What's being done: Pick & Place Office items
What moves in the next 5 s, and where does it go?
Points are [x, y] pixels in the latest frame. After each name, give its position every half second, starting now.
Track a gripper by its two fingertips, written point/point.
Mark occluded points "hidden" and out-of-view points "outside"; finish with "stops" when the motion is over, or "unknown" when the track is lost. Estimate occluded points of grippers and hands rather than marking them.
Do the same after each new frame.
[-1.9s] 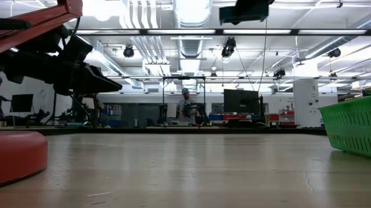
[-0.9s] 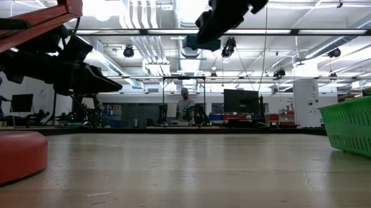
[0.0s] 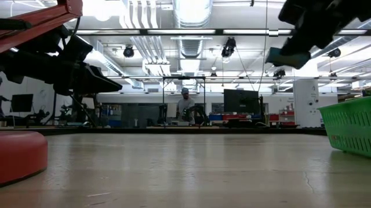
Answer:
teal box: [288, 58] [335, 53] hidden hidden hidden hidden hidden hidden hidden hidden hidden
robot's right gripper: [279, 56]/[273, 65] [326, 47]/[319, 62] outside outside outside outside outside outside [355, 22]/[361, 33] [259, 41]/[268, 40] [205, 53]/[211, 54]

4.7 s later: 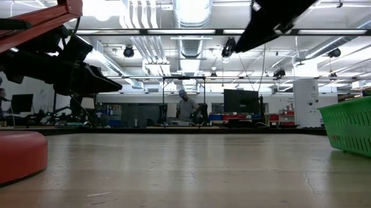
robot's left gripper: [123, 88]/[119, 90] [123, 88]/[119, 90] [123, 88]/[119, 90] [123, 88]/[119, 90] [123, 88]/[119, 89] [115, 94]/[110, 90] [49, 106]/[39, 99] outside outside outside outside
robot's right gripper: [236, 52]/[243, 51] [204, 60]/[204, 64] [213, 80]/[212, 81] [210, 76]/[210, 78] stops

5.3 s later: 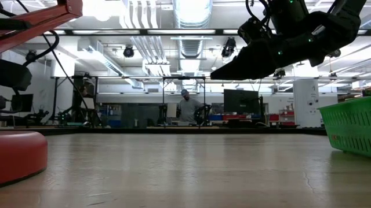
white rectangular eraser: hidden [32, 124] [89, 85] [99, 84] [123, 89] [150, 89] [185, 81] [201, 77] stops
robot's left gripper: outside [22, 133]/[14, 132] [87, 92]/[87, 88] [98, 94]/[98, 88] [125, 94]/[124, 90] [148, 92]/[145, 88] [188, 94]/[188, 91] [201, 88]/[203, 84] stops

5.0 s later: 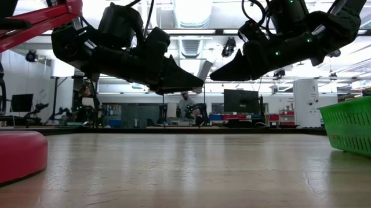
robot's right gripper: [209, 78]/[212, 79] [209, 75]/[213, 83] [226, 104]/[225, 108] [216, 75]/[212, 78] [207, 66]/[205, 68] [204, 68]/[202, 68] [195, 79]/[193, 75] [193, 70]/[192, 68] stops

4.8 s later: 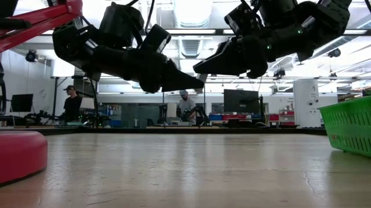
white rectangular eraser: [202, 76] [202, 76] [203, 78] [203, 79] [203, 79] [203, 78] [207, 77] [222, 72] [238, 67] [257, 63] [292, 60]
robot's left gripper: [203, 83]/[204, 84] [203, 82]/[205, 83] [206, 82]/[208, 84] [204, 88]/[205, 90] [205, 87]/[207, 89] [206, 83]/[209, 86] [204, 88]/[207, 94] [186, 91]/[190, 99] [180, 61]/[185, 62] [179, 56]/[184, 56] [179, 56]/[184, 56]
robot's right gripper: [194, 72]/[193, 70] [193, 71]/[193, 70] [194, 71]/[193, 70] [194, 73]/[193, 71] [194, 72]/[193, 71] [194, 72]/[193, 70] [194, 71]/[193, 70] [194, 68]/[193, 66] [204, 66]/[203, 68] [248, 43]/[244, 53] [305, 11]/[293, 29]

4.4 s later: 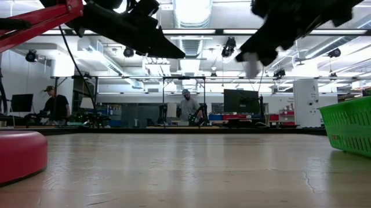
white rectangular eraser: [250, 64] [285, 61] [320, 58] [351, 53] [365, 42] hidden hidden hidden hidden hidden hidden
robot's right gripper: [236, 54]/[233, 61] [298, 5]/[285, 22] [314, 25]/[306, 43] [331, 50]/[332, 66] [363, 50]/[369, 58] outside outside outside outside outside outside

